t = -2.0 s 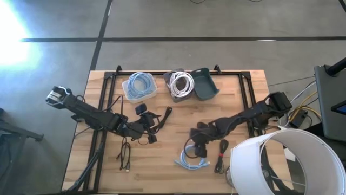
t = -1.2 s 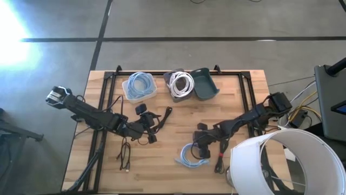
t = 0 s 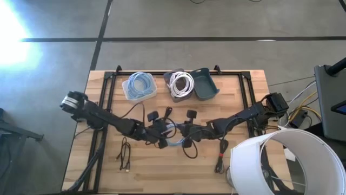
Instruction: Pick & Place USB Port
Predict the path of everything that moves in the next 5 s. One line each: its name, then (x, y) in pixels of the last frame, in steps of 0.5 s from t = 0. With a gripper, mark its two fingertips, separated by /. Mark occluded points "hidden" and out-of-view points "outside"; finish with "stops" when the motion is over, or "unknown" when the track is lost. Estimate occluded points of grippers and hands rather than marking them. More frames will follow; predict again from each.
coiled light blue cable: (174, 134) (173, 131) (170, 121) (164, 111) (154, 98) (144, 86) (142, 84) stops
small black cable bundle: (165, 118) (165, 118) (165, 118) (165, 118) (165, 118) (165, 118) (165, 118) (165, 118) (165, 118) (169, 117) (175, 117)
robot's left gripper: (170, 124)/(172, 130) (171, 124)/(171, 124) (170, 122)/(170, 122) (156, 99)/(157, 100) (136, 79)/(136, 79) (135, 82)/(136, 83) (132, 81)/(136, 84) (139, 89)/(142, 93) (158, 107)/(160, 111) (162, 120)/(164, 124) (166, 121)/(166, 122)
robot's right gripper: (176, 125)/(176, 125) (177, 125)/(177, 124) (183, 126)/(184, 121) (198, 119)/(200, 114) (201, 117)/(203, 112) (201, 116)/(203, 112) (198, 116)/(200, 112) stops

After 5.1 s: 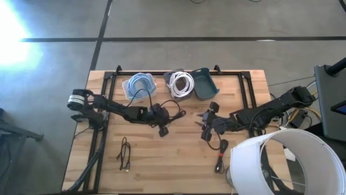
small black cable bundle: (176, 117) (181, 121) (183, 124) (183, 126) (182, 126) (189, 115) (196, 103) (199, 93) (202, 86) stops
robot's left gripper: (169, 121)/(170, 121) (177, 123)/(177, 124) (177, 127)/(177, 128) (177, 127)/(177, 128) (177, 124)/(177, 127) (175, 119)/(176, 126) stops
robot's right gripper: (196, 121)/(198, 115) (187, 129)/(188, 122) (186, 127)/(186, 119) (187, 127)/(186, 124) (187, 126)/(187, 125) (194, 122)/(195, 120) (210, 88)/(212, 87) (209, 85)/(210, 84) (204, 85)/(208, 83) (202, 92)/(206, 89) (210, 118)/(213, 115)

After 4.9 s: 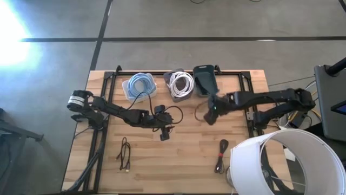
black cable with red tie: (221, 156) (221, 156) (222, 156) (223, 156) (218, 127) (212, 98) (208, 76) (207, 79) (206, 81) (205, 84) (205, 84)
robot's left gripper: (173, 120)/(174, 126) (172, 119)/(174, 125) (173, 119)/(175, 125) (174, 119)/(176, 125) (175, 118)/(177, 124) (177, 116)/(179, 123) (177, 115)/(179, 121) (177, 115)/(178, 121) (176, 117)/(178, 123) (177, 125)/(177, 131) (152, 126)/(154, 132)
robot's right gripper: (209, 113)/(212, 110) (219, 140)/(222, 138) (221, 153)/(225, 152) (216, 148)/(219, 146) (213, 131)/(213, 131) (217, 89)/(217, 89) (208, 71)/(208, 71) (200, 74)/(201, 74) (203, 77)/(205, 76) (194, 83)/(197, 81) (190, 93)/(192, 90)

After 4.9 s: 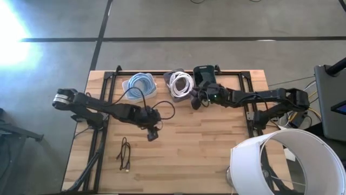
loosely looped black USB cable: (124, 154) (124, 154) (124, 154) (122, 155) (123, 153) (138, 146) (155, 139) (165, 133) (169, 130) (170, 129) (172, 129)
robot's left gripper: (159, 123)/(161, 129) (130, 134)/(134, 139) (123, 150)/(129, 154) (119, 155)/(125, 159) (124, 157)/(126, 158) (146, 148)/(146, 148) (165, 143)/(165, 143) (172, 140)/(172, 140) (174, 135)/(174, 135) stops
robot's right gripper: (190, 91)/(193, 88) (190, 96)/(192, 93) (190, 97)/(193, 94) (191, 97)/(193, 94) (191, 97)/(193, 94) (187, 108)/(188, 105) (184, 124)/(183, 120) (181, 129)/(180, 122) (175, 131)/(173, 123) (172, 128)/(172, 127) (172, 128)/(172, 128)

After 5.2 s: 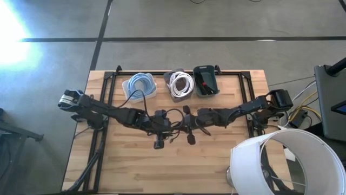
loosely looped black USB cable: (173, 129) (178, 125) (190, 117) (206, 97) (212, 80) (208, 79) stops
robot's left gripper: (173, 130)/(173, 134) (171, 125)/(171, 131) (169, 116)/(171, 122) (169, 115)/(170, 121) (169, 115)/(170, 121) (168, 115)/(170, 121) (167, 115)/(169, 121) (167, 115)/(169, 121) (167, 115)/(169, 121) (167, 115)/(169, 121) (166, 112)/(168, 117)
robot's right gripper: (173, 129)/(173, 128) (178, 123)/(178, 123) (188, 121)/(188, 121) (208, 93)/(208, 93) (215, 80)/(215, 80) (207, 81)/(207, 81) (205, 83)/(207, 82) (206, 79)/(210, 76) (211, 72)/(215, 70) (205, 80)/(208, 78) (201, 84)/(204, 80)

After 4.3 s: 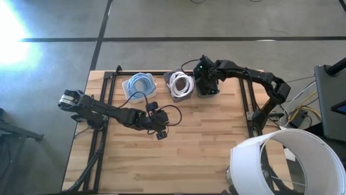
robot's left gripper: (167, 115)/(169, 121) (167, 115)/(169, 121) (157, 104)/(159, 109) (143, 100)/(145, 106) (137, 100)/(139, 105) (132, 99)/(134, 104) (131, 100)/(133, 105) stops
robot's right gripper: (205, 79)/(209, 76) (203, 82)/(206, 79) (203, 94)/(204, 89) (209, 117)/(208, 112) (218, 116)/(217, 111) (224, 115)/(223, 110) (225, 116)/(224, 111) (222, 119)/(220, 114) stops

